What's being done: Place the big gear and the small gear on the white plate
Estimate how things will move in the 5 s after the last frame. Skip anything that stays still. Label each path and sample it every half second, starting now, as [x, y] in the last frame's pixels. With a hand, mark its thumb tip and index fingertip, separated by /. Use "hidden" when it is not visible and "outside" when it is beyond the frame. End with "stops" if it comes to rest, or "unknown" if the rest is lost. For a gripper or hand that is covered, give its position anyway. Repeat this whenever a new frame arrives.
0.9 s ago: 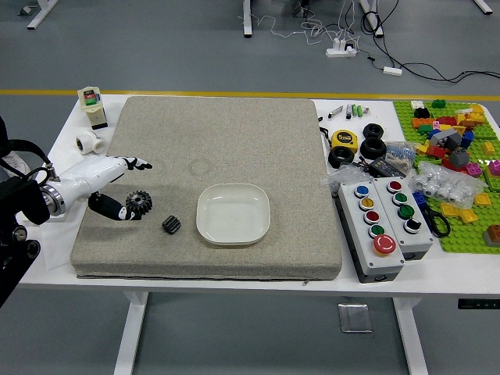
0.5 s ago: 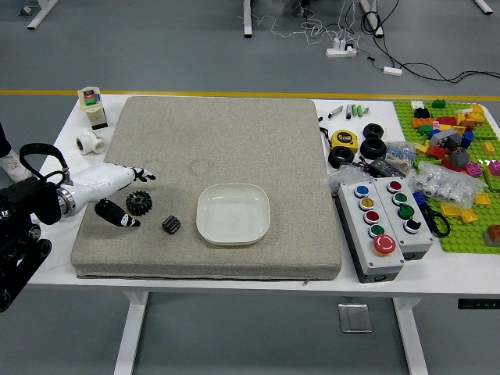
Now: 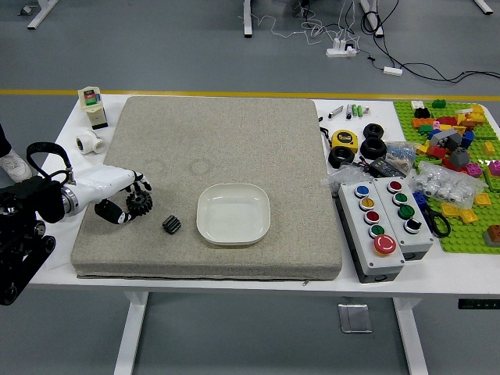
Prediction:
big dark metal gear: [138, 203] [142, 203] [147, 195] [179, 189] [230, 208] [243, 220] stops
white and black robot hand: [134, 215]/[150, 189] [138, 215]/[153, 192] [141, 208]/[158, 184] [173, 203]/[190, 178] [222, 221]/[241, 193] [228, 230]/[245, 184] [195, 222]/[211, 174] [170, 226]/[190, 203] [169, 232]/[190, 220] [169, 233]/[192, 217] [167, 237]/[192, 215]
human hand on the left: outside outside outside outside [368, 16]/[373, 20] outside [187, 5]/[184, 11] [190, 20]/[189, 28] [193, 14]/[193, 20] [196, 22]/[195, 29] [199, 23]/[198, 30]
human hand on the right: outside outside outside outside [456, 76]/[453, 84] [320, 58]/[318, 69] [313, 22]/[316, 32] [294, 24]/[296, 35] [308, 24]/[310, 34] [298, 27]/[299, 37] [302, 28]/[304, 38]

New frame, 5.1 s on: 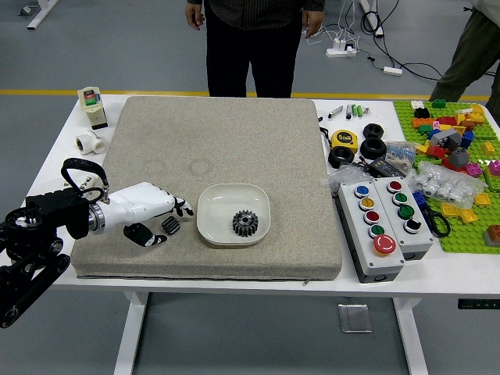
small dark metal gear: [171, 225] [171, 226] [180, 211] [203, 194] [227, 199] [239, 205] stops
white and black robot hand: [166, 238]/[192, 214] [167, 235]/[185, 225] [175, 221]/[192, 212] [197, 208]/[216, 192] [216, 219]/[240, 186] [227, 175]/[232, 117] [156, 119]/[149, 94] [32, 87]/[65, 95] [17, 97]/[51, 102] stops
human hand on the left: [199, 23]/[198, 30] [201, 25]/[200, 32] [201, 25]/[200, 32] [201, 25]/[200, 32] [201, 25]/[200, 32] [198, 26]/[197, 33] [194, 27]/[193, 34] [190, 30]/[189, 37] [193, 45]/[192, 52] [209, 69]/[209, 77] [200, 69]/[200, 76]
human hand on the right: [304, 28]/[306, 38] [299, 30]/[300, 41] [300, 30]/[302, 40] [298, 30]/[300, 41] [298, 30]/[299, 41] [296, 31]/[297, 41] [291, 32]/[292, 43] [287, 31]/[289, 42] [305, 49]/[307, 59] [320, 50]/[319, 60] [302, 46]/[303, 54]

